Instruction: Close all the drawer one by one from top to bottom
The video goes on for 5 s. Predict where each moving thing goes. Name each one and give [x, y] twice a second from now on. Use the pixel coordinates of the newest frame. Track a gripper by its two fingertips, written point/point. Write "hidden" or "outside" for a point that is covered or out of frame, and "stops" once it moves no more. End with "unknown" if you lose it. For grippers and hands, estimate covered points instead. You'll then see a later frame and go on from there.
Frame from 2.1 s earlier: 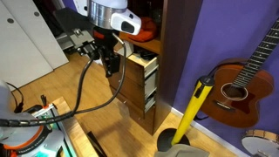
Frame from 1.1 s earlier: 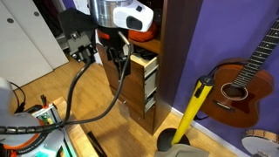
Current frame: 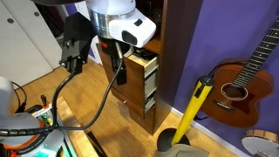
shallow wooden drawer with black items: [128, 61] [128, 61] [128, 61] [128, 61] [128, 61] [130, 60] [134, 58] [137, 56] [140, 54] stops
gripper: [121, 85]/[116, 65] [126, 87]/[123, 67] [120, 85]/[119, 65] [125, 80]/[124, 62] [125, 72]/[124, 55] [127, 67]/[124, 50] [132, 61]/[127, 45] [135, 57]/[130, 41] [137, 55]/[131, 39] [139, 57]/[133, 41] [126, 73]/[119, 57]

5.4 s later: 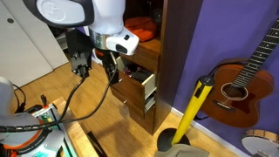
deep wooden drawer with dark clothes: [130, 80] [130, 80] [130, 80] [130, 80] [130, 80] [131, 79] [132, 78] [134, 77] stops
gripper: [113, 84]/[106, 68] [108, 96]/[102, 79] [119, 100]/[114, 84] [123, 99]/[121, 82] [124, 94]/[124, 78] [127, 89]/[127, 74] [132, 83]/[131, 68] [134, 79]/[133, 64] [134, 78]/[132, 63] [133, 80]/[128, 64] [133, 88]/[127, 72]

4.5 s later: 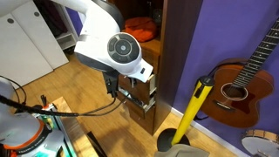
deep wooden drawer with dark clothes: [135, 77] [135, 77] [135, 77] [135, 77] [135, 76] [139, 73] stops
gripper: [132, 80]/[128, 65] [133, 89]/[127, 72] [133, 97]/[129, 81] [134, 96]/[131, 81] [137, 94]/[134, 79] [143, 91]/[140, 77] [145, 90]/[143, 76] [142, 97]/[139, 82] [127, 107]/[124, 89] [118, 110]/[115, 91] [116, 110]/[114, 91]

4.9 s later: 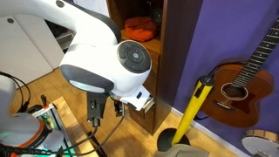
shallow wooden drawer with shiny clutter: [132, 98] [132, 98] [132, 98] [132, 98] [132, 98] [133, 98] [134, 97] [137, 94] [140, 91] stops
gripper: [117, 110]/[114, 91] [106, 115]/[105, 98] [114, 119]/[110, 104] [121, 116]/[115, 103] [131, 118]/[125, 106] [134, 117]/[130, 105] [135, 116]/[132, 104] [139, 110]/[138, 99] [139, 108]/[137, 97] [137, 109]/[136, 97] [138, 111]/[136, 99]

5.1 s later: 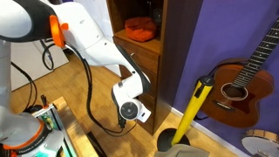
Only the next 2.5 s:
gripper: [138, 111]/[136, 99] [136, 109]/[134, 95] [134, 105]/[132, 89] [120, 104]/[118, 86] [116, 99]/[115, 79] [120, 97]/[120, 75]

